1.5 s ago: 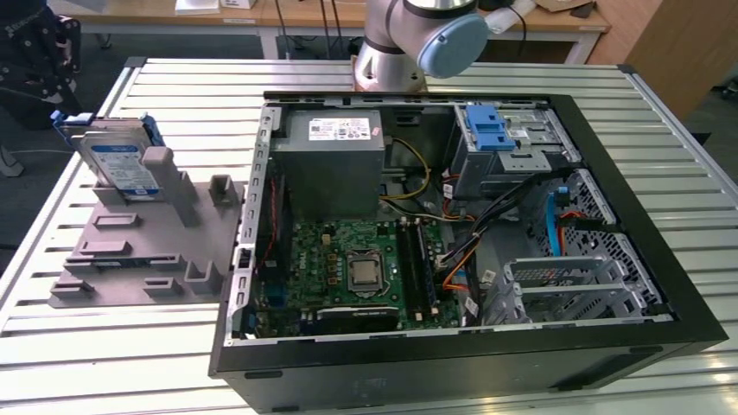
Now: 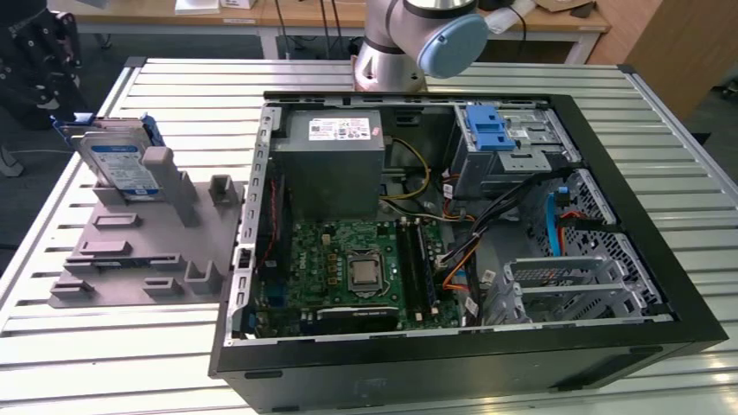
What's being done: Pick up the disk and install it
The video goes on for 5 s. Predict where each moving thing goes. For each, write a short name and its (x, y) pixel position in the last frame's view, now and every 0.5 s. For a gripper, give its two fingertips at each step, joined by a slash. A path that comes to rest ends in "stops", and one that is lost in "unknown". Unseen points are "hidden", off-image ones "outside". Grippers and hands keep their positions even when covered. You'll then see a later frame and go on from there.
gripper: (78, 113)/(72, 120) (82, 107)/(67, 125) (86, 106)/(67, 129) (87, 109)/(69, 131) (87, 111)/(70, 134) (88, 114)/(72, 136) (90, 117)/(74, 139) (90, 119)/(76, 141) stops

